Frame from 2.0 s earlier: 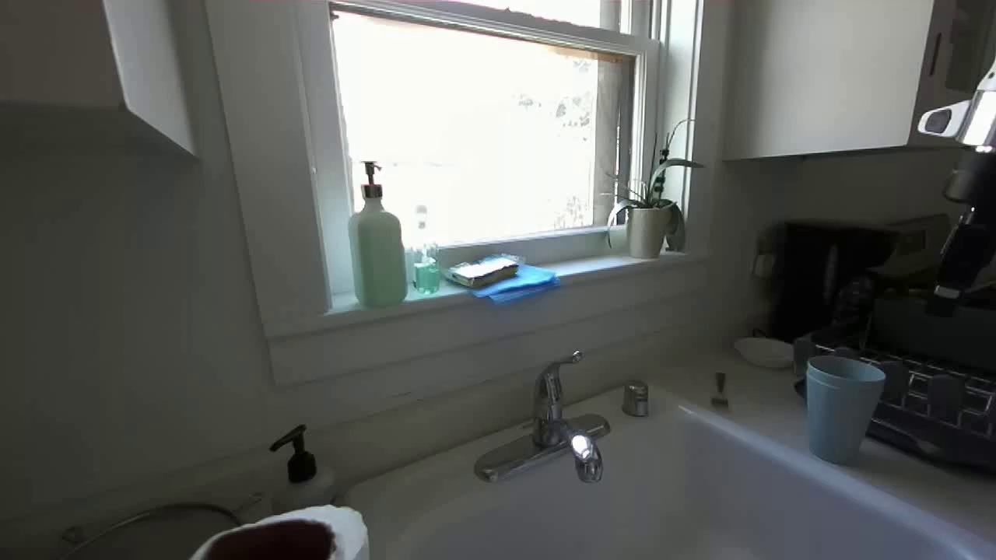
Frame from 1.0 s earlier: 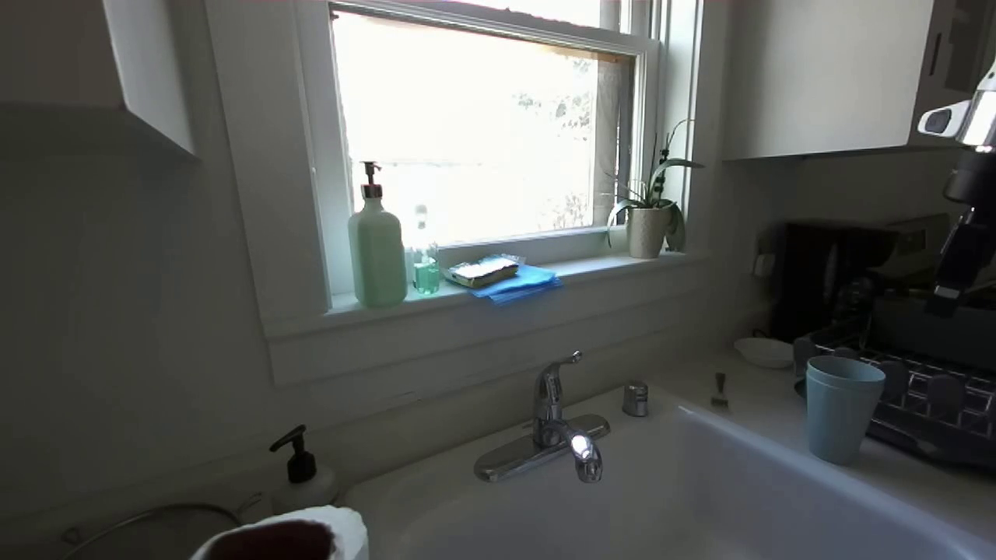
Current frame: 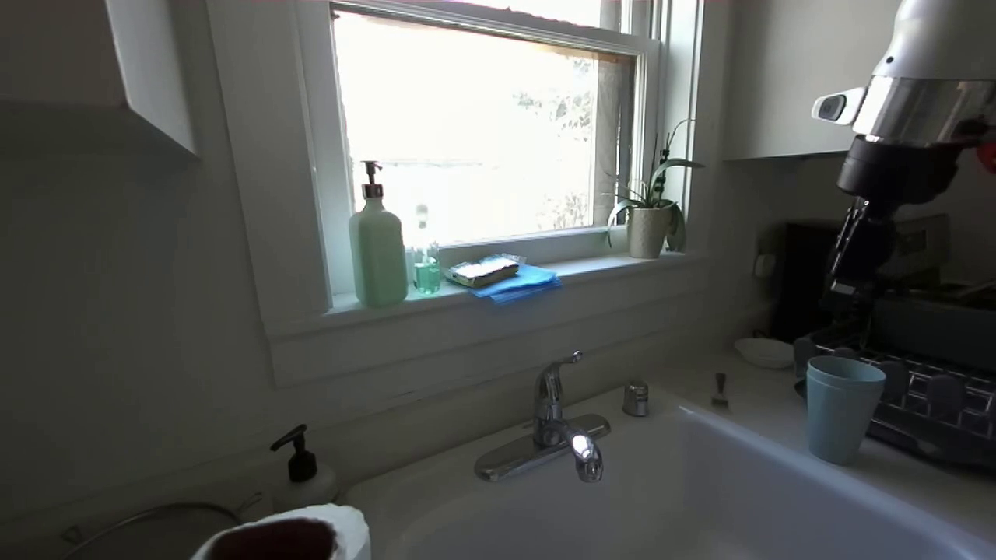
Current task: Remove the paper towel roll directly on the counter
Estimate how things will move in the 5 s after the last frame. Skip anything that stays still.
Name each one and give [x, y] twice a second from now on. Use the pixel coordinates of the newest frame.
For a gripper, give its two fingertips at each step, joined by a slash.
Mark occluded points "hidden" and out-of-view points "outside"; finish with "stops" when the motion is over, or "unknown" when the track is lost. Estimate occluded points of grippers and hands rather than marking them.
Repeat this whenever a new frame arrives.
gripper: [838, 278]/[831, 310] [835, 278]/[828, 310] [835, 278]/[828, 310] [831, 278]/[825, 311] [701, 250]/[698, 280] [602, 279]/[610, 297] [588, 289]/[601, 303] [588, 289]/[601, 303] [547, 303]/[562, 324] [466, 312]/[467, 337] [448, 328]/[449, 355]

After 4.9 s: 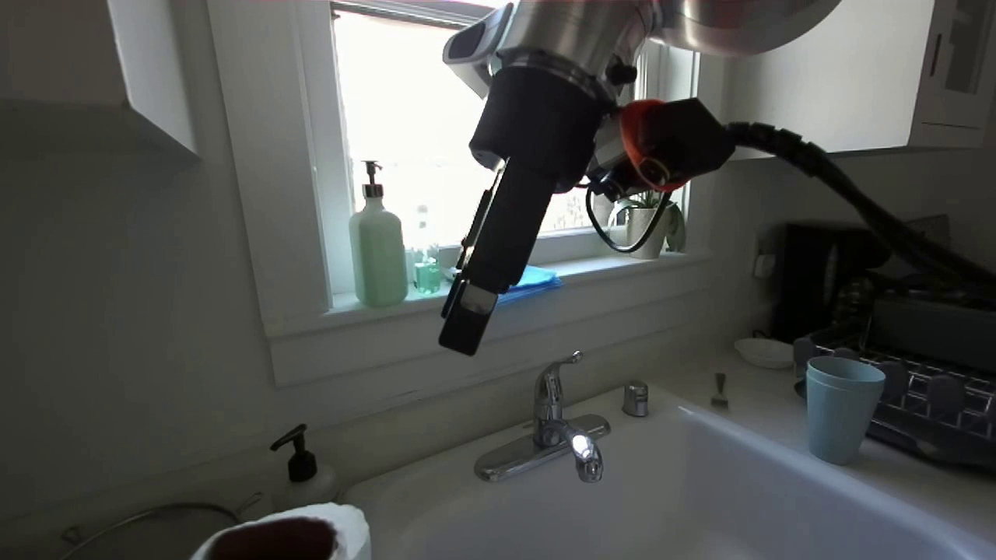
white paper towel roll: [286, 537] [286, 537] [286, 537] [286, 537] [285, 537] [276, 535] [267, 534] [257, 531] [243, 524] [235, 520] [231, 518]
gripper: [455, 322]/[456, 349] [383, 367]/[375, 397] [339, 415]/[329, 448] [340, 464]/[340, 501] [323, 489]/[315, 541] [316, 492]/[299, 541] [296, 465]/[267, 513] [283, 478]/[246, 534] [246, 493]/[224, 521] [221, 507]/[220, 508] [217, 509]/[216, 511]

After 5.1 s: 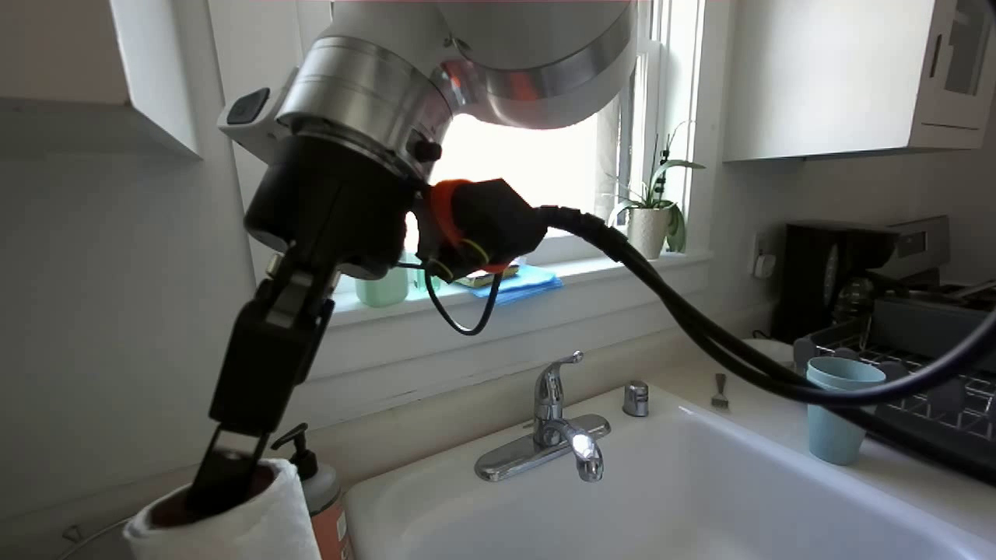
white paper towel roll: [230, 518] [237, 496] [243, 474] [256, 442] [282, 390] [307, 342] [292, 298] [277, 270] [266, 259] [289, 252] [328, 267]
gripper: [216, 507]/[215, 509] [204, 479]/[203, 480] [211, 416]/[211, 417] [236, 361]/[236, 362] [268, 252]/[268, 253] [292, 181]/[292, 182] [280, 111]/[280, 111] outside outside outside outside

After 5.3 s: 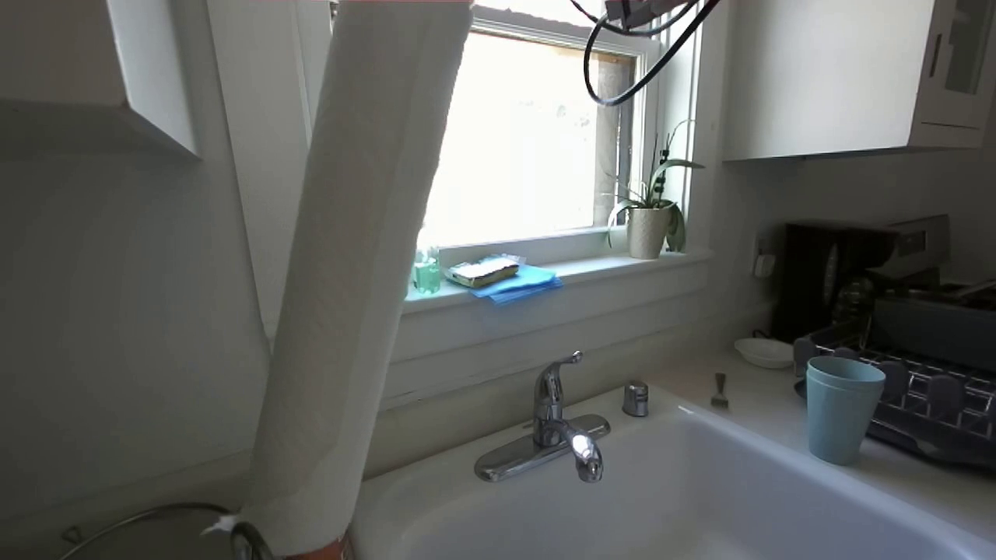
white paper towel roll: [355, 277] [402, 348] [396, 384] [379, 407] [360, 428] [342, 445] [324, 458] [315, 466] [311, 470] stops
gripper: [396, 30]/[396, 30] [420, 174]/[420, 174] [398, 233]/[398, 233] [365, 280]/[365, 281] [351, 298]/[351, 298] [330, 360]/[330, 361] [313, 378]/[313, 379] [310, 390]/[310, 390] [314, 382]/[314, 396] [322, 339]/[322, 368] [325, 299]/[326, 327]

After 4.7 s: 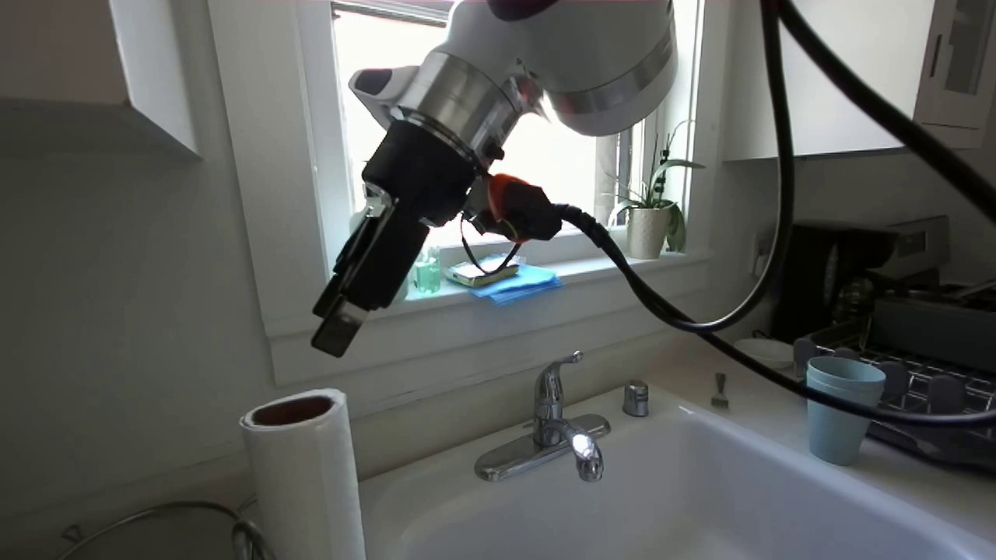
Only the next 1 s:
gripper: [325, 322]/[325, 353] [329, 281]/[333, 305] [381, 232]/[392, 239]

